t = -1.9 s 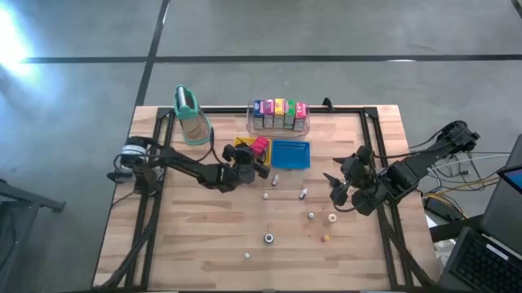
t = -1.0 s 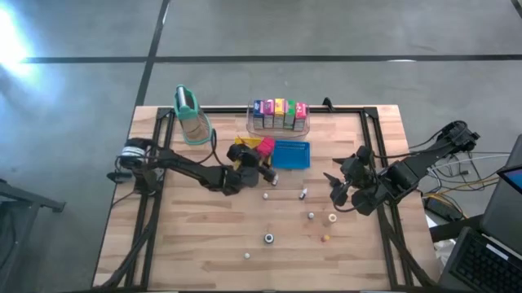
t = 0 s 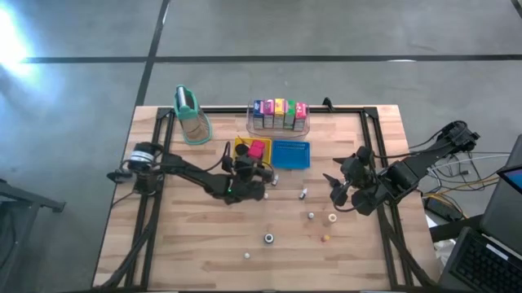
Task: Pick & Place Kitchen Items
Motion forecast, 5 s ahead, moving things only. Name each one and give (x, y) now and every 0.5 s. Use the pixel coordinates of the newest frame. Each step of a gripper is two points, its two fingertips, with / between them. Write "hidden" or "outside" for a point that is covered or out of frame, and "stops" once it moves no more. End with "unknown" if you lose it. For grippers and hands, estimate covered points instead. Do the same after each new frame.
robot's left gripper: (251, 149)/(262, 153) (255, 149)/(266, 152) (256, 149)/(266, 152) (256, 149)/(266, 153) (256, 149)/(267, 153) (256, 148)/(269, 153) (260, 146)/(272, 152) (259, 142)/(272, 151) (259, 177)/(259, 190) (262, 175)/(262, 176) (265, 171)/(265, 171)

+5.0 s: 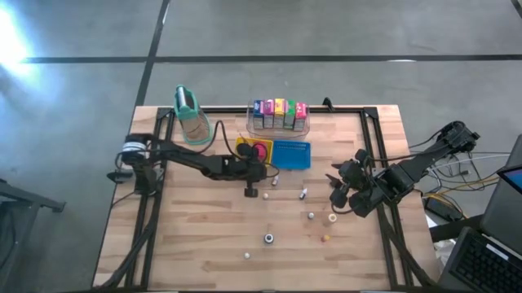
robot's left gripper: (265, 171)/(265, 171) (268, 165)/(268, 165) (271, 166)/(271, 166) (273, 159)/(273, 159) (248, 160)/(248, 160) (230, 167)/(230, 168) (200, 170)/(200, 170) (187, 153)/(187, 153) (191, 159)/(191, 159) stops
robot's right gripper: (326, 174)/(331, 166) (326, 174)/(331, 167) (327, 173)/(330, 167) (324, 175)/(329, 167) (305, 180)/(307, 177) (299, 187)/(299, 187) (305, 185)/(305, 185) (309, 178)/(309, 178) (310, 176)/(310, 176) (319, 152)/(319, 152) (323, 130)/(323, 130)

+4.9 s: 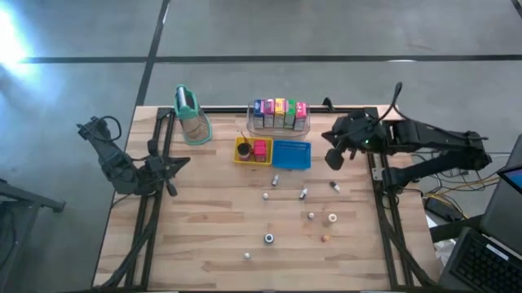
robot's left gripper: (192, 160)/(192, 161) (182, 145)/(183, 146) stops
robot's right gripper: (322, 135)/(322, 135) (336, 117)/(336, 117) (332, 129)/(332, 129) (331, 136)/(331, 136) (336, 143)/(338, 138) (334, 155)/(336, 147) (320, 186)/(320, 180) (310, 196)/(311, 189) (315, 200)/(316, 193) (313, 205)/(313, 197) (312, 206)/(313, 198)

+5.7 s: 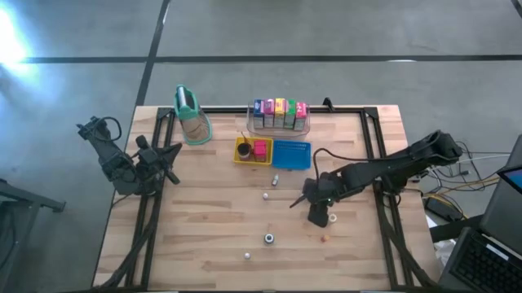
robot's right gripper: (310, 211)/(312, 203) (306, 219)/(307, 211) (310, 220)/(312, 212) (310, 220)/(312, 211) (309, 219)/(311, 213) (310, 218)/(312, 213) (310, 217)/(311, 214) (310, 216)/(310, 213) (304, 197)/(305, 195) (302, 165)/(303, 163) (301, 152)/(302, 149)

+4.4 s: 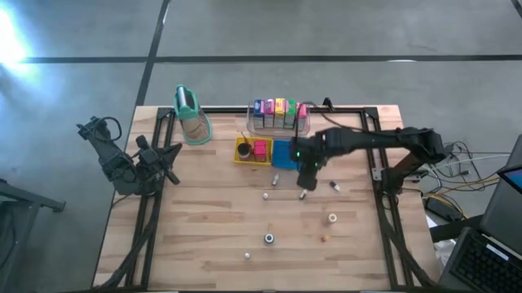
robot's right gripper: (302, 172)/(303, 169) (301, 153)/(303, 150) (300, 151)/(302, 149) (301, 150)/(303, 148) (302, 151)/(304, 150) (301, 152)/(304, 150) (300, 152)/(304, 149) (301, 151)/(306, 147) (305, 166)/(307, 163) (299, 198)/(300, 193) (293, 211)/(294, 204)

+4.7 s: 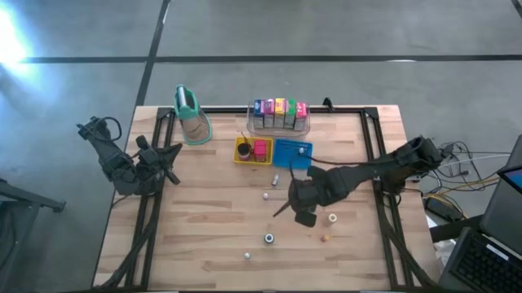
robot's right gripper: (300, 201)/(301, 195) (286, 216)/(287, 209) (276, 206)/(276, 201) (268, 201)/(269, 194) (263, 201)/(264, 193) (263, 199)/(265, 192) (264, 197)/(264, 194) (263, 195)/(263, 191) (284, 167)/(285, 164) (297, 154)/(298, 152) (300, 154)/(302, 152)

